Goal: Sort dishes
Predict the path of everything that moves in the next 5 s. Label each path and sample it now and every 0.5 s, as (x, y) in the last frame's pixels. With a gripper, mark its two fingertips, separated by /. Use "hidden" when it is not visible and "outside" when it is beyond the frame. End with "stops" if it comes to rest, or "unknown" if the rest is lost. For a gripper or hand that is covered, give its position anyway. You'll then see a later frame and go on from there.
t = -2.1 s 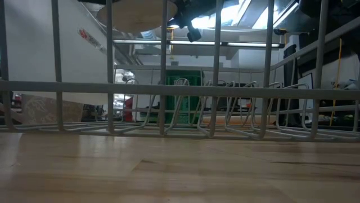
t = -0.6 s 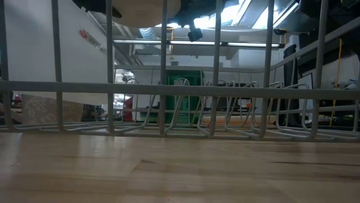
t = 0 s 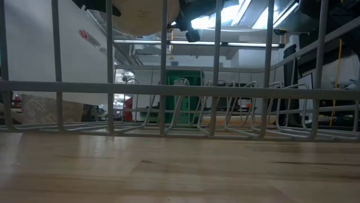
white plate with dark rim: (141, 11) (138, 10) (134, 10) (129, 11) (128, 9) (136, 6) (156, 2) (172, 0) hidden (207, 0) (195, 2)
right gripper: (168, 27)/(175, 7) (167, 29)/(175, 11) (166, 32)/(172, 17) (166, 38)/(168, 27) (175, 45)/(173, 38) (184, 49)/(182, 42) (187, 52)/(189, 38) (190, 53)/(194, 32) (197, 47)/(194, 15) (202, 51)/(197, 18) (202, 43)/(195, 16)

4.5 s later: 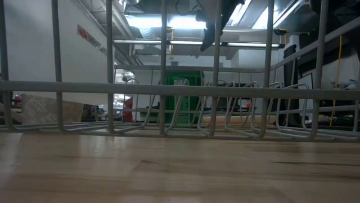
white plate with dark rim: (207, 0) (195, 2) (182, 5) (172, 10) (169, 19) (165, 21) (161, 14) (159, 14) (158, 14) (156, 15) (150, 22)
right gripper: (202, 51)/(197, 18) (202, 43)/(195, 16) (202, 34)/(193, 15) (199, 28)/(188, 14) (195, 26)/(183, 16) (190, 23)/(179, 15) (186, 18)/(175, 12) (188, 21)/(176, 15) (191, 27)/(178, 21) (194, 33)/(180, 26) (193, 45)/(180, 37)

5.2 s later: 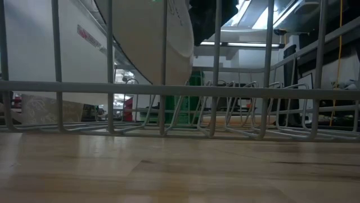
white plate with dark rim: (148, 25) (148, 32) (156, 41) (171, 52) (175, 55) stops
left gripper: outside outside outside outside outside outside outside (147, 41)/(163, 41) (153, 44)/(167, 43) (161, 49)/(173, 46) (166, 52)/(177, 48)
right gripper: (192, 50)/(180, 41) (192, 53)/(180, 46) (193, 56)/(181, 49) (195, 56)/(182, 51) (196, 54)/(180, 49) (202, 24)/(186, 19) (220, 34)/(214, 29) (243, 61)/(249, 58) (249, 78)/(259, 76) (248, 92)/(260, 91) (247, 102)/(259, 102)

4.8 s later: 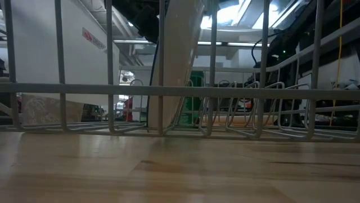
green plastic container: (184, 98) (179, 98) (175, 98) (171, 98) (169, 98) (168, 98) stops
orange and white dish: (238, 120) (234, 120) (229, 119) (225, 118) (223, 116) (221, 113) (218, 111) stops
left gripper: (166, 52)/(177, 48) (166, 52)/(177, 48) (166, 52)/(177, 48) (166, 52)/(177, 48) (165, 51)/(176, 47) (164, 51)/(175, 47) (160, 39)/(172, 37) (160, 50)/(170, 46) (153, 54)/(162, 52) (141, 60)/(150, 58) (129, 66)/(139, 65)
right gripper: (247, 101)/(260, 101) (245, 104)/(256, 104) (243, 106)/(253, 106) (241, 108)/(250, 108) (244, 106)/(251, 105) (246, 104)/(252, 102) (247, 101)/(253, 99) stops

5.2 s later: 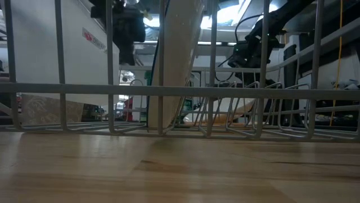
green plastic container: (166, 98) (166, 98) (165, 98) (159, 98) (151, 98) (142, 98) (126, 98) (109, 98) stops
left gripper: (124, 69)/(134, 68) (137, 80)/(154, 79) (145, 83)/(158, 81) (135, 74)/(148, 73) (136, 73)/(149, 72) (137, 73)/(150, 72) (127, 70)/(138, 68) (118, 66)/(128, 65) (138, 65)/(152, 65) (154, 68)/(169, 68) (163, 79)/(175, 76)

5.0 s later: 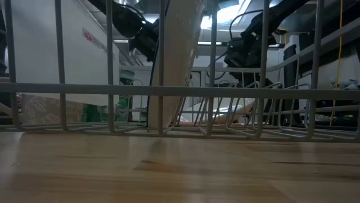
left gripper: (163, 79)/(175, 76) (165, 84)/(177, 81) (167, 90)/(178, 87) (168, 93)/(179, 90) (168, 93)/(179, 90) (168, 93)/(179, 90) (168, 93)/(180, 90) (170, 95)/(181, 92) (179, 106)/(185, 103) (182, 109)/(187, 105) (185, 105)/(190, 103)

